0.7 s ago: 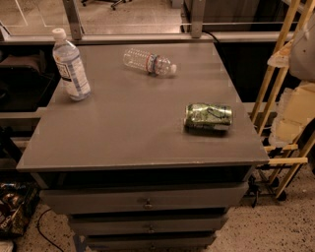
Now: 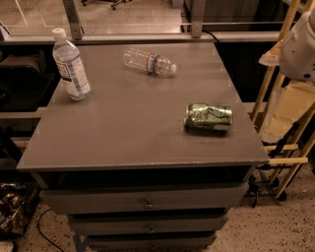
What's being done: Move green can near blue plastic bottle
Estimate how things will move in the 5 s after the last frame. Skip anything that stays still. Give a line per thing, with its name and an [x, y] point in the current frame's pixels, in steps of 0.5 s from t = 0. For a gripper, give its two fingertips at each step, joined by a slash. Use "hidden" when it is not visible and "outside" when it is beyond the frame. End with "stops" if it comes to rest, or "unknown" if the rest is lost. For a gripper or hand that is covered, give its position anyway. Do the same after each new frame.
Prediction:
green can: [208, 117] [208, 117] [208, 117] [208, 117] [208, 117] [208, 117] [207, 117] [205, 115] [204, 114] [204, 114] [176, 103]
robot gripper: [267, 140]/[261, 62] [254, 141]/[248, 70] [241, 142]/[235, 79] [229, 143]/[224, 86] [223, 143]/[217, 88] [217, 142]/[212, 94] [211, 136]/[208, 101] [207, 127]/[205, 103] [206, 126]/[204, 101] [205, 126]/[204, 101] [180, 114]/[175, 90]

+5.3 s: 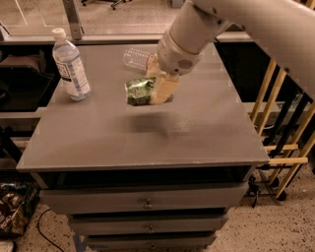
green can: [149, 91] [123, 92] [105, 94] [100, 96] [95, 96] stops
robot gripper: [154, 102]/[147, 79] [129, 102]/[119, 79] [113, 103]/[102, 81] [106, 105]/[97, 83] [101, 105]/[94, 84] [101, 103]/[93, 83] [100, 103]/[93, 83] [101, 106]/[91, 82] [103, 115]/[89, 79] [107, 115]/[88, 72] [118, 114]/[100, 68]

